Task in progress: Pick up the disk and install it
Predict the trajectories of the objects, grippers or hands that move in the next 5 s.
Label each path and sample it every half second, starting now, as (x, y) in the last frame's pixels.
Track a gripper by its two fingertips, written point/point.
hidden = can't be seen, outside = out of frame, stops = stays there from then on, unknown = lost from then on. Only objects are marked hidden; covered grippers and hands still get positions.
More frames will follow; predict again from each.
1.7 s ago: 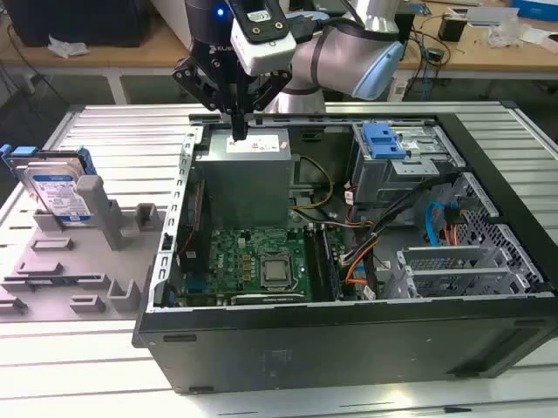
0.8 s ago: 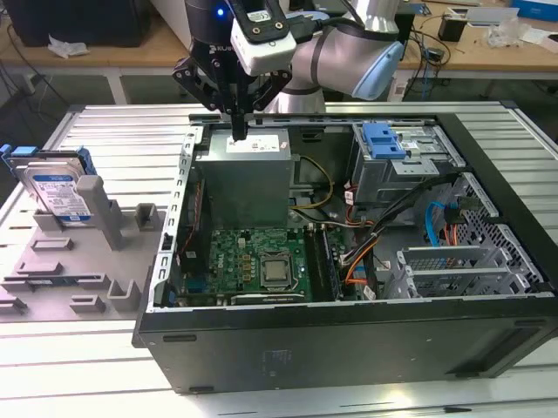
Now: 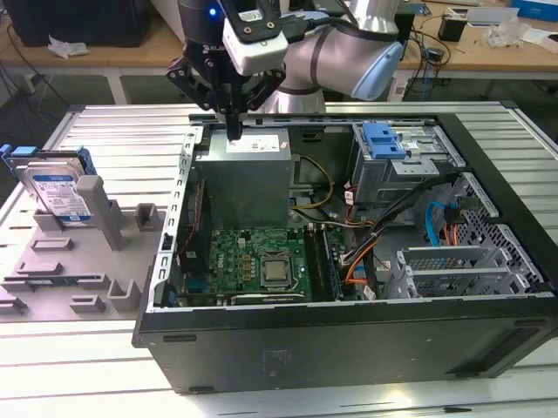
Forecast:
gripper: (237, 136)/(237, 136) (226, 133)/(225, 133) (210, 131)/(210, 131) (187, 128)/(186, 128) (170, 125)/(170, 125) (146, 120)/(145, 120) (113, 119)/(112, 119) (86, 117)/(86, 117) (68, 115)/(68, 115) (54, 113)/(54, 113) (41, 112)/(40, 112)

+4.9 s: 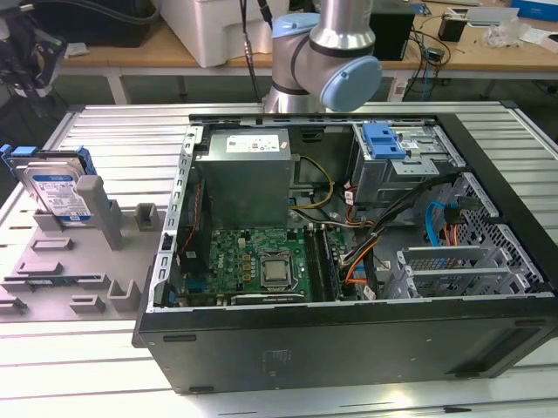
gripper: (43, 112)/(43, 112) (29, 111)/(29, 111) (12, 109)/(11, 109) stops

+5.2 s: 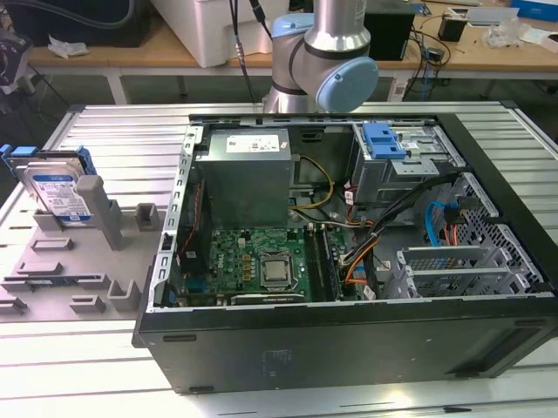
gripper: (13, 109)/(5, 109) (21, 109)/outside (22, 109)/outside (22, 109)/outside (22, 108)/outside (21, 108)/outside (21, 107)/outside stops

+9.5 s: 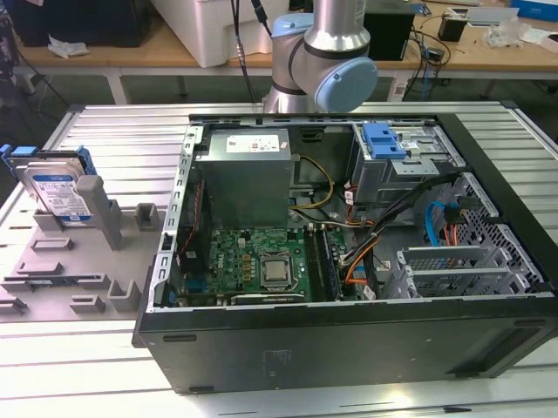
gripper: (11, 107)/outside (11, 107)/outside (11, 107)/outside (13, 107)/outside (14, 108)/outside (14, 108)/outside (14, 109)/outside (14, 110)/outside (14, 113)/outside (15, 115)/outside (17, 119)/(2, 135)

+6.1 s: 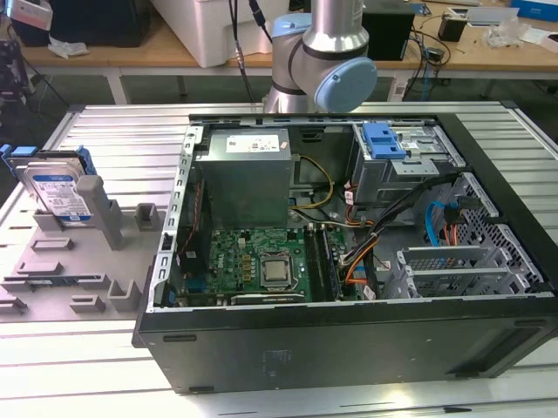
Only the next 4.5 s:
gripper: (22, 127)/(7, 142) (24, 130)/(10, 146) (26, 134)/(12, 149) (27, 136)/(14, 152) (28, 139)/(15, 155) (31, 144)/(17, 160) (31, 146)/(18, 162) (32, 148)/(19, 164) (33, 151)/(20, 167) (34, 153)/(21, 169)

